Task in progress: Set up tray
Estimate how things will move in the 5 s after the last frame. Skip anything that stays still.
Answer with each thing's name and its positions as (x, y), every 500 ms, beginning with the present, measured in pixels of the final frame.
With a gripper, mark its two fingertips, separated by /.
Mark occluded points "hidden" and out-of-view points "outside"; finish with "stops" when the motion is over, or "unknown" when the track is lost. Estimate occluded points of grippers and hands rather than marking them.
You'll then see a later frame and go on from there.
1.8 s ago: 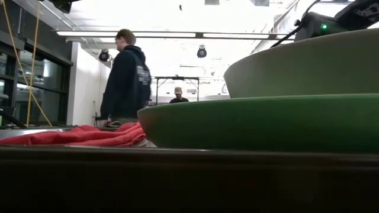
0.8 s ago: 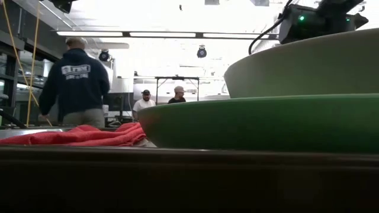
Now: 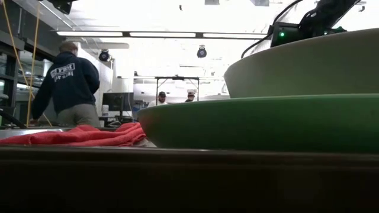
robot's right gripper: (300, 124)/(300, 124) (353, 120)/(353, 120) (355, 128)/(355, 128) (330, 133)/(348, 136) (331, 147)/(354, 152) (336, 148)/(357, 152) (333, 147)/(354, 152) (332, 148)/(353, 153) (337, 154)/(359, 158) (345, 156)/(361, 158) (346, 159)/(361, 161)

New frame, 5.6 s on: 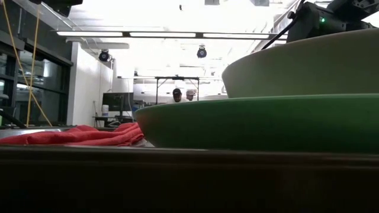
knife with cream handle: hidden hidden hidden hidden hidden hidden hidden hidden (90, 24) (76, 57) (58, 98)
robot's left gripper: (84, 4)/(79, 0) (84, 4)/(79, 0) (84, 4)/(79, 0) (84, 4)/(79, 0) (84, 4)/(79, 0) (86, 1)/outside (87, 3)/outside (89, 6)/(86, 3) (90, 7)/(87, 3) (93, 13)/(92, 10) (93, 13)/(92, 11)
robot's right gripper: (346, 159)/(352, 160) (348, 158)/(352, 158) (359, 145)/(363, 145) (351, 100)/(354, 100) (295, 34)/(297, 35) outside outside outside (85, 6)/(89, 10) (61, 26)/(66, 30) (57, 52)/(61, 55)

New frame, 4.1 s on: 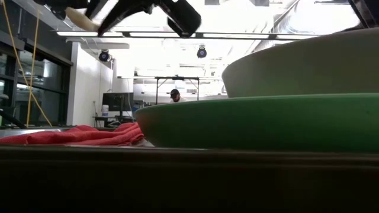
knife with cream handle: (90, 24) (72, 65) (54, 106) (40, 128) (39, 133) stops
robot's left gripper: (91, 9)/(88, 5) (93, 13)/(92, 10) (93, 14)/(92, 11) (93, 14)/(92, 12) (90, 16)/(88, 14) (73, 32)/(69, 29) (30, 57)/(22, 53) (30, 80)/(24, 78) (30, 108)/(14, 106) (44, 107)/(11, 108) (44, 118)/(15, 120)
robot's right gripper: (86, 9)/(89, 13) (55, 35)/(61, 40) (56, 55)/(57, 56) (47, 62)/(48, 62) outside outside outside outside outside outside outside

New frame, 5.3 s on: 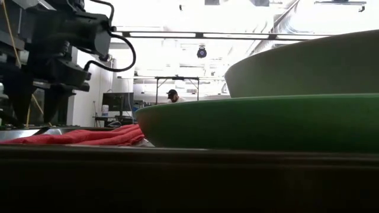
knife with cream handle: (39, 133) (39, 133) (39, 133) (45, 131) (70, 105) (136, 26) (52, 13) (76, 49) (57, 75) (59, 92) (72, 103)
robot's left gripper: (46, 121)/(18, 120) (40, 124)/(9, 123) (31, 137)/outside (23, 137)/(18, 137) (69, 110)/(66, 109) (149, 17)/(148, 13) outside (104, 47)/(108, 42) (92, 72)/(97, 69) (83, 95)/(89, 93) (74, 120)/(80, 119)

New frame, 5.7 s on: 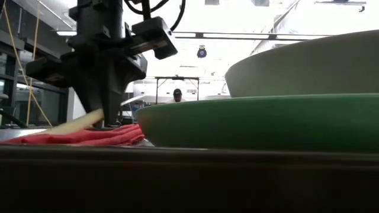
knife with cream handle: (90, 118) (76, 136) (76, 136) (76, 136) (76, 136) (72, 131) (74, 98) (60, 100) (54, 116) (54, 131) (61, 133)
robot's left gripper: (93, 123)/(107, 120) (97, 123)/(102, 122) (102, 124)/(110, 122) (99, 129)/(108, 125) (88, 143)/(96, 141) (94, 137)/(96, 136) (96, 101)/(99, 100) (66, 101)/(71, 101) (49, 123)/(54, 123) (67, 131)/(72, 131) (78, 132)/(94, 131)

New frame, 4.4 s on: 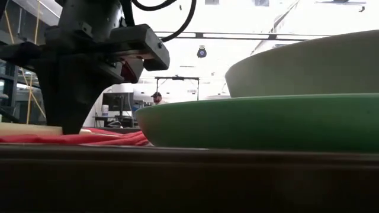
knife with cream handle: (52, 131) (59, 131) (68, 140) stops
robot's left gripper: (60, 131)/(65, 131) (78, 132)/(85, 132) (70, 133)/(111, 128) (114, 82)/(136, 75) (124, 72)/(136, 69) (153, 85)/(157, 79) (154, 53)/(151, 46) (145, 22)/(137, 12) (142, 22)/(133, 11) (141, 20)/(131, 8) (141, 20)/(131, 9)
robot's right gripper: outside outside outside outside outside outside (266, 66)/(266, 66) (273, 106)/(273, 106) (277, 122)/(281, 122) (287, 143)/(291, 141) (283, 146)/(286, 145)

